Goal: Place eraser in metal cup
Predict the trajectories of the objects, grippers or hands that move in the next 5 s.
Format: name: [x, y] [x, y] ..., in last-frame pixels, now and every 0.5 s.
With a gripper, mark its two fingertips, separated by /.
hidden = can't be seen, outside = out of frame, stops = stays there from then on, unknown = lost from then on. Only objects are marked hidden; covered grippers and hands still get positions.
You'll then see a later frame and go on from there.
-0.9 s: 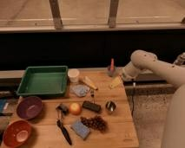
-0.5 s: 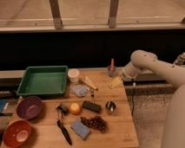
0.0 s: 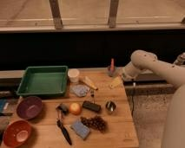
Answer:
black eraser: [92, 107] [92, 107] [92, 107] [92, 107] [92, 107] [92, 107] [92, 107] [92, 107] [91, 107] [92, 105] [94, 99]
robot's right gripper: [109, 87]/[120, 79] [109, 87]/[120, 79] [109, 88]/[120, 79] [100, 94]/[110, 83] [92, 101]/[101, 87] [88, 107]/[97, 93] [87, 111]/[95, 97] [87, 113]/[97, 100] [90, 112]/[97, 103] [93, 107]/[95, 105] [96, 101]/[96, 100]

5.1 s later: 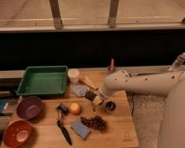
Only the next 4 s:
black eraser: [94, 98] [106, 92] [116, 97] [115, 102] [110, 105] [109, 105] [110, 105] stops
robot's right gripper: [97, 99]/[98, 98] [110, 92]/[111, 91] [120, 98]/[121, 98] [118, 104]/[119, 103] [112, 107]/[114, 106] [106, 111]/[115, 104] [106, 110]/[119, 101] [107, 110]/[120, 101] [113, 102]/[127, 93]

